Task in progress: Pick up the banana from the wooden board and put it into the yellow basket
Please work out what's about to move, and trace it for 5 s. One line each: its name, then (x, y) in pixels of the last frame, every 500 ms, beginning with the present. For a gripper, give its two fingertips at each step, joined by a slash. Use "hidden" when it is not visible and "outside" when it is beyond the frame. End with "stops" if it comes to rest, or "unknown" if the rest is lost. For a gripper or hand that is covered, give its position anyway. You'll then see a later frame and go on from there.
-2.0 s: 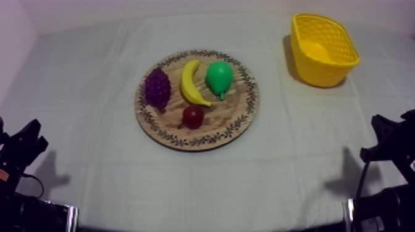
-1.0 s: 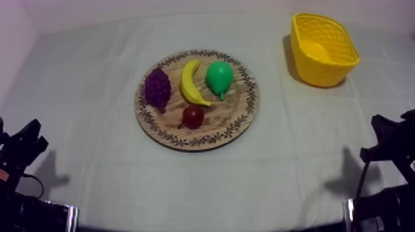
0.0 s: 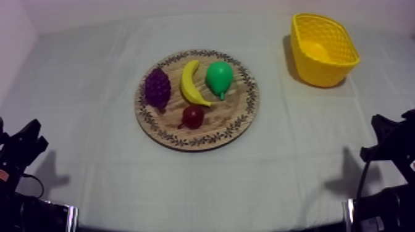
robot's right gripper: (375, 118)/(375, 118) (378, 109)/(379, 109) (392, 52)/(392, 52) (377, 11)/(378, 11) outside outside outside (198, 1)/(198, 0) (190, 16)/(190, 16) (181, 15)/(208, 9) (173, 34)/(208, 24)

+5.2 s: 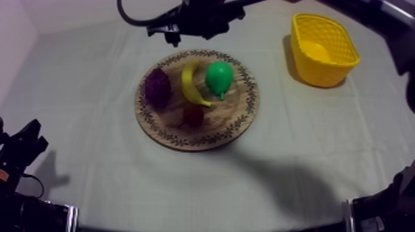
yellow toy banana: (192, 84) (192, 84) (192, 84) (193, 84) (196, 76) (228, 36) (290, 8) (358, 0) (366, 5) (346, 21) (329, 41)
robot's right gripper: (174, 44)/(206, 35) (173, 63)/(201, 54) (175, 77)/(200, 68) (174, 85)/(197, 76) (180, 81)/(193, 75) (196, 37)/(212, 33) outside outside outside (329, 12)/(340, 13) (314, 29)/(330, 28)

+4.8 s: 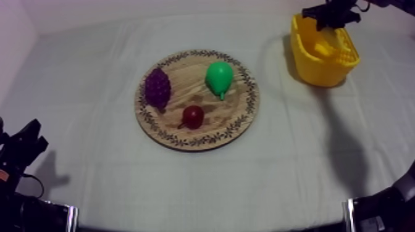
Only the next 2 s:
yellow toy banana: (331, 36) (325, 48) (322, 55) stops
robot's right gripper: (316, 29)/(328, 28) (316, 25)/(339, 24) (358, 24)/(359, 24) (371, 97)/(371, 97) (378, 117)/(378, 117)

